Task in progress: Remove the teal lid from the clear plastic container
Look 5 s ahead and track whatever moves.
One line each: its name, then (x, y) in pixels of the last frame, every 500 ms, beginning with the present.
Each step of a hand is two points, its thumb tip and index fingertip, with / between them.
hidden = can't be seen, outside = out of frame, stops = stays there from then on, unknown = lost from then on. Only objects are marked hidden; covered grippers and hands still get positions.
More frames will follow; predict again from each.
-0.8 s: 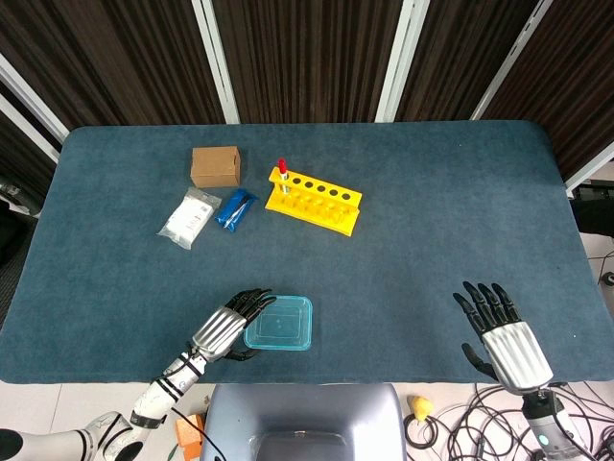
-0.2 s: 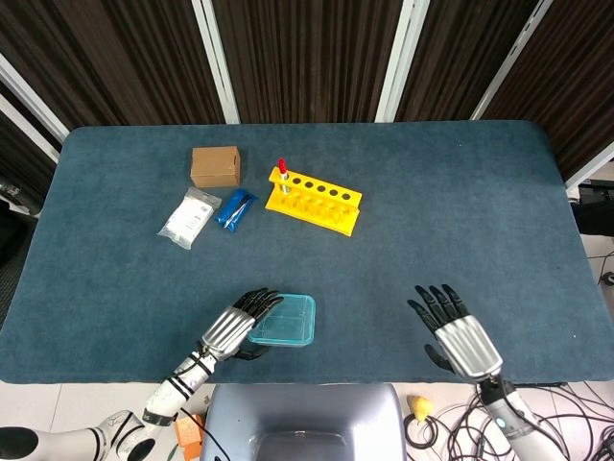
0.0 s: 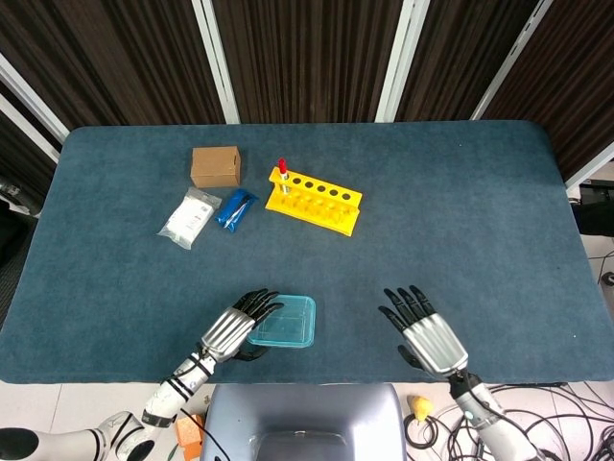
right robot hand: (400, 347)/(379, 307) (340, 338)/(326, 303) (298, 335)/(287, 304) (290, 337)/(278, 307) (290, 335)/(278, 304) (292, 332)/(280, 301) (294, 329)/(283, 298) (294, 327)/(284, 295) (291, 324)/(280, 292) (289, 318)/(279, 287) (285, 316)/(276, 285)

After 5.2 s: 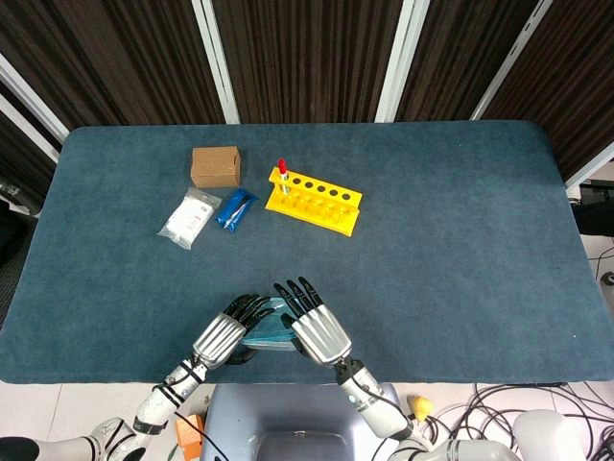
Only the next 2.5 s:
teal lid: (273, 319) (271, 322) (272, 317) (291, 304) (341, 277) (381, 262)
clear plastic container: (272, 326) (271, 327) (274, 329) (276, 339) stops
left robot hand: (256, 350)/(275, 310) (256, 351)/(273, 310) (249, 336)/(264, 290) (225, 322)/(237, 275) (200, 316)/(209, 269) (191, 322)/(200, 274)
right robot hand: (283, 315)/(274, 284) (272, 323)/(266, 299) (274, 321)/(267, 296) (299, 300)/(290, 275) (350, 270)/(345, 244) (388, 253)/(386, 230)

